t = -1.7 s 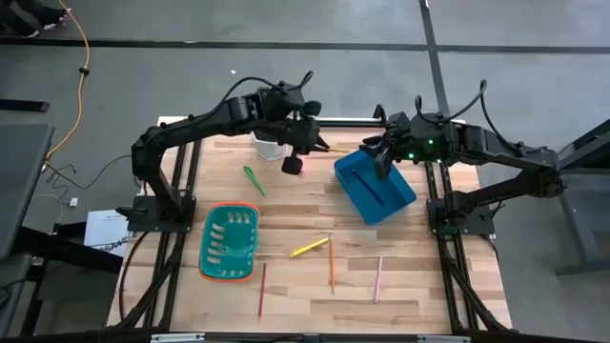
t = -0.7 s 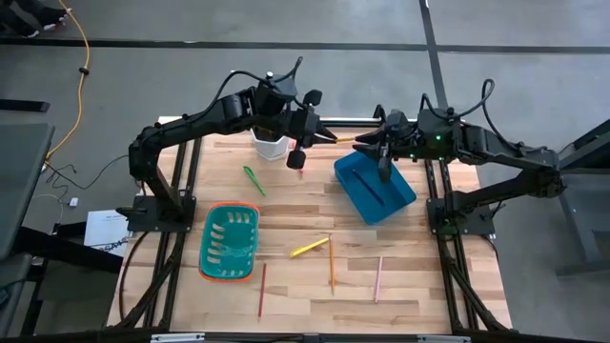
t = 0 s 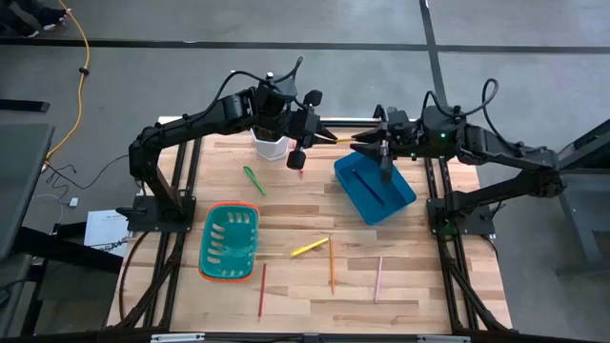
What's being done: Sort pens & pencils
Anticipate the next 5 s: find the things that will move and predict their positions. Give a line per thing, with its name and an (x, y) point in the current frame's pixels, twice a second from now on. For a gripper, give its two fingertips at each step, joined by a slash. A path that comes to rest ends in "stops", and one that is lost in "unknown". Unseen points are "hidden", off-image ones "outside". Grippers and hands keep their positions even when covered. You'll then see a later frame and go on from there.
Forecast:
yellow pencil: (336, 141) (336, 142) (336, 142) (336, 142) (336, 143) (336, 143) (336, 144) (341, 145) (351, 148) (362, 151) (371, 164)
robot's left gripper: (336, 140)/(336, 142) (336, 141)/(336, 142) (336, 141)/(336, 143) (336, 141)/(336, 143) (336, 142)/(336, 143) (336, 142)/(336, 144) (335, 143)/(334, 146) (333, 137)/(330, 147) (329, 140)/(327, 150) (324, 144)/(322, 154) (323, 146)/(320, 155)
robot's right gripper: (349, 146)/(350, 140) (343, 147)/(345, 140) (344, 144)/(345, 137) (344, 143)/(345, 138) (344, 140)/(344, 140) (344, 139)/(344, 139) (344, 139)/(344, 139) (344, 139)/(344, 139) (349, 138)/(349, 138) (361, 142)/(361, 142) (370, 156)/(370, 156)

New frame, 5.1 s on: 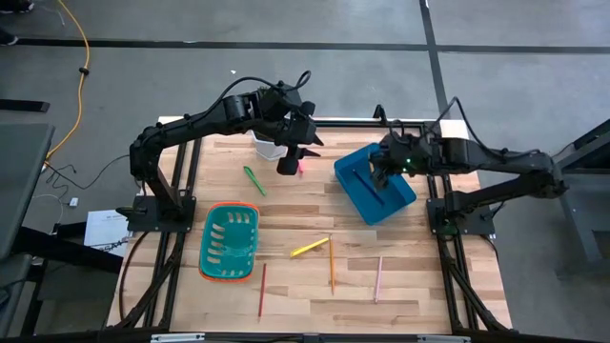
yellow pencil: (373, 168) (377, 187) (370, 184) (360, 184) (352, 185) stops
robot's left gripper: (322, 146)/(320, 155) (318, 149)/(315, 158) (315, 157)/(312, 166) (298, 150)/(295, 160) (266, 141)/(265, 151) (228, 139)/(227, 150) (222, 186)/(217, 195) (231, 225)/(226, 233) (234, 264)/(231, 273) (241, 292)/(242, 301) (244, 309)/(247, 317)
robot's right gripper: (370, 161)/(370, 161) (376, 176)/(377, 175) (377, 177)/(379, 175) (372, 178)/(375, 176) (361, 187)/(363, 184) (359, 197)/(361, 194) (356, 196)/(358, 193) (349, 204)/(351, 201) (353, 222)/(354, 218) (358, 235)/(358, 231) (357, 234)/(358, 230)

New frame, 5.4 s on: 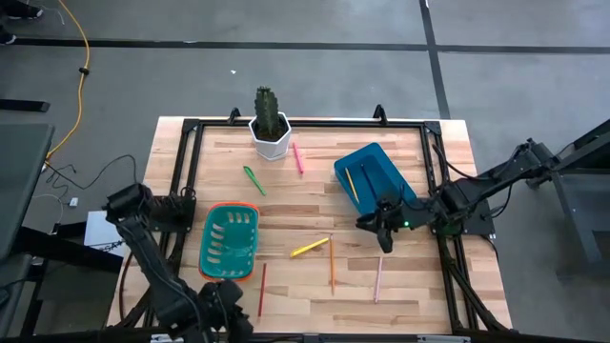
robot's left gripper: (244, 311)/(249, 317) (258, 301)/(264, 306) (259, 314)/(266, 319) (253, 310)/(260, 315) (259, 302)/(267, 306) stops

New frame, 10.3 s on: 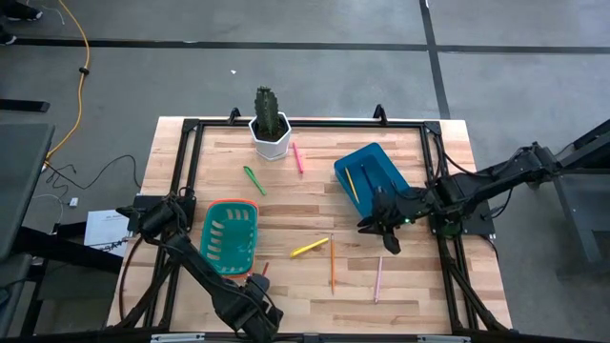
robot's left gripper: (254, 305)/(259, 308) (254, 303)/(259, 306) (254, 300)/(259, 303) (251, 303)/(256, 305) (250, 301)/(255, 304) (253, 300)/(258, 303) (286, 283)/(290, 288) (299, 246)/(303, 253) (282, 222)/(285, 230) (264, 211)/(266, 219) (261, 214)/(263, 222)
robot's right gripper: (358, 231)/(358, 227) (357, 229)/(357, 224) (357, 229)/(357, 225) (357, 228)/(357, 224) (357, 228)/(357, 224) (357, 228)/(357, 224) (353, 228)/(352, 224) (348, 223)/(346, 219) (345, 215)/(343, 211) (331, 243)/(331, 240) (324, 245)/(326, 241)

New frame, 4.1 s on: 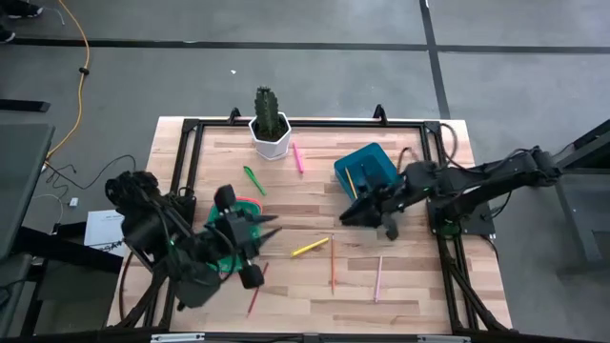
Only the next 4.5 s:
robot's left gripper: (278, 217)/(281, 226) (264, 213)/(266, 221) (261, 214)/(262, 223) (229, 210)/(229, 219) (191, 214)/(188, 224) (181, 201)/(178, 210) (174, 194)/(171, 204) (173, 197)/(169, 206) stops
robot's right gripper: (342, 225)/(339, 222) (325, 244)/(325, 240) (324, 251)/(327, 247) (327, 260)/(330, 258) (325, 267)/(329, 266) (330, 268)/(335, 268) (330, 263)/(334, 263) (329, 271)/(333, 271) (329, 271)/(333, 270) (333, 266)/(337, 266)

